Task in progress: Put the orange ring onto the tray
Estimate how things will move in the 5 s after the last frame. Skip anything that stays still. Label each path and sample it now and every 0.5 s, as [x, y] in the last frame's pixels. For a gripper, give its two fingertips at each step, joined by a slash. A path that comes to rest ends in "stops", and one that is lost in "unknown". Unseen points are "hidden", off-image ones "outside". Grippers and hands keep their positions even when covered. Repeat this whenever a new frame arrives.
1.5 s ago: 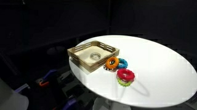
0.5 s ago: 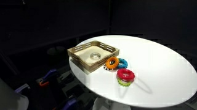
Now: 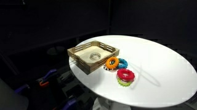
gripper: outside outside [118, 4]/[107, 4] [119, 10]/[108, 9] [119, 14]/[109, 13] [124, 33]/[115, 31] [127, 49]/[116, 46] [126, 58]/[116, 53] [126, 58]/[116, 54] [125, 61]/[115, 56] [123, 66]/[113, 60]

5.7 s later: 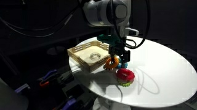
orange ring: [112, 63] [113, 63] [115, 64] [116, 62] [117, 55] [112, 51] [107, 49] [103, 48] [100, 50] [97, 52] [96, 53]
gripper: [123, 68]/[113, 62] [120, 68]/[114, 65] [118, 67]/[117, 67] [118, 65]/[117, 65] [120, 58]/[119, 58] [115, 53]/[114, 52] [109, 51]/[108, 50] [104, 51]/[104, 50] [102, 52]/[101, 52] [99, 55]/[98, 54] [99, 56]/[97, 54]

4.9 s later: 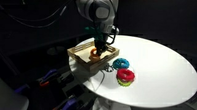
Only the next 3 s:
gripper: [99, 56]/[97, 54] [102, 58]/[97, 52] [110, 56]/[102, 50] [118, 54]/[109, 48] [118, 52]/[109, 45] [119, 43]/[108, 37] [122, 27]/[109, 22]

